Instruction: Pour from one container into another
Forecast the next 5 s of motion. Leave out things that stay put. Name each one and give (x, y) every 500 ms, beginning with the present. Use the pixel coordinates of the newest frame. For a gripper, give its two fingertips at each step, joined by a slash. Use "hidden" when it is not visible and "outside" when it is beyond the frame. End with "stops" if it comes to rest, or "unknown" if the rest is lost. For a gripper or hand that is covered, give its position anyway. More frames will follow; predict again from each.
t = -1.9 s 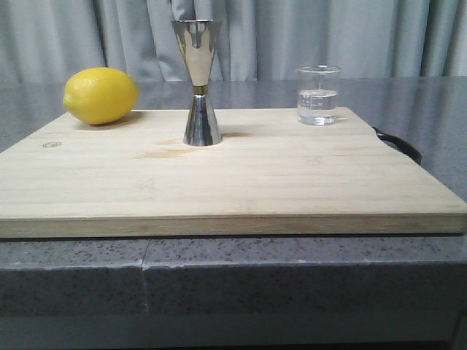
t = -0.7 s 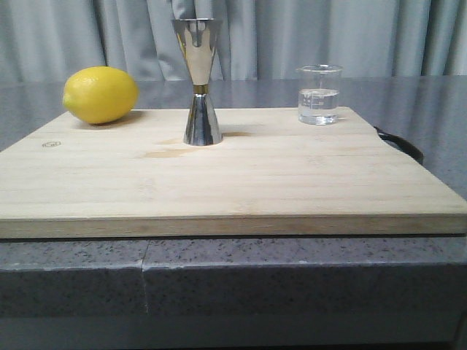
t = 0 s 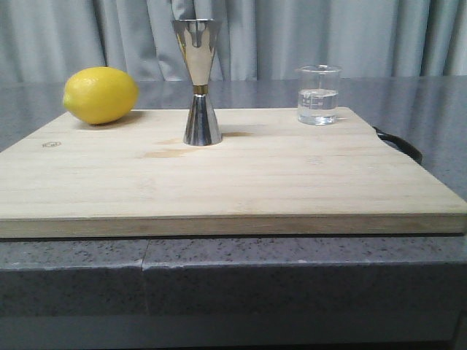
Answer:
robot's left gripper: outside outside outside outside outside outside (91, 77)/(106, 68) (156, 87)/(166, 83) (208, 79)/(219, 78) (212, 76)/(218, 76) (214, 73)/(219, 72)

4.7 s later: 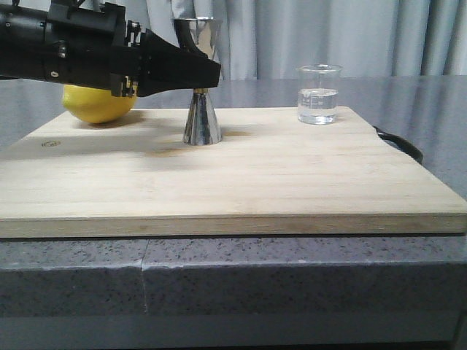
small clear glass beaker: (318, 95) (318, 95) (318, 95) (318, 95) (317, 95) (317, 95) (316, 93) (318, 83) (324, 61) hidden hidden
robot's right gripper: outside outside outside (324, 65)/(376, 59) (298, 87)/(352, 81) (282, 95)/(331, 88) (292, 97)/(322, 92) (294, 96)/(323, 92) (307, 44)/(339, 37) outside outside

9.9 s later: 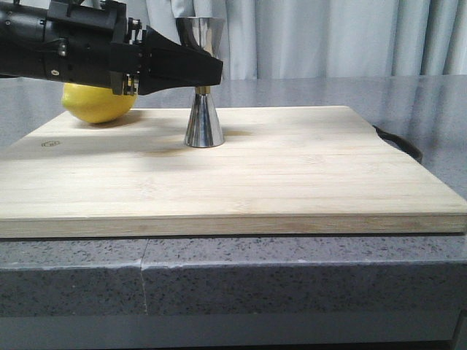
small clear glass beaker: hidden (325, 2) (369, 44) (343, 66) (335, 86) (329, 92) stops
robot's right gripper: outside outside (351, 48)/(386, 43) (330, 68)/(365, 63) (322, 92)/(355, 89) (309, 97)/(344, 91) (297, 91)/(351, 84) (333, 103)/(395, 98) (354, 74)/(417, 69) (355, 81)/(418, 75) (355, 82)/(418, 75)

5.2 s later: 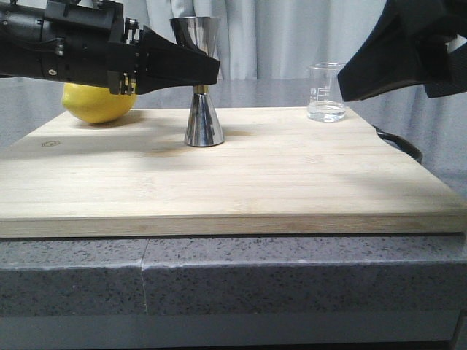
robot's left gripper: (212, 72)/(216, 71) (211, 76)/(216, 77) (190, 76)/(196, 75) (45, 12)/(47, 8) outside outside stops
robot's right gripper: (355, 82)/(418, 75) (356, 82)/(418, 75) (358, 89)/(420, 81) outside outside outside outside stops

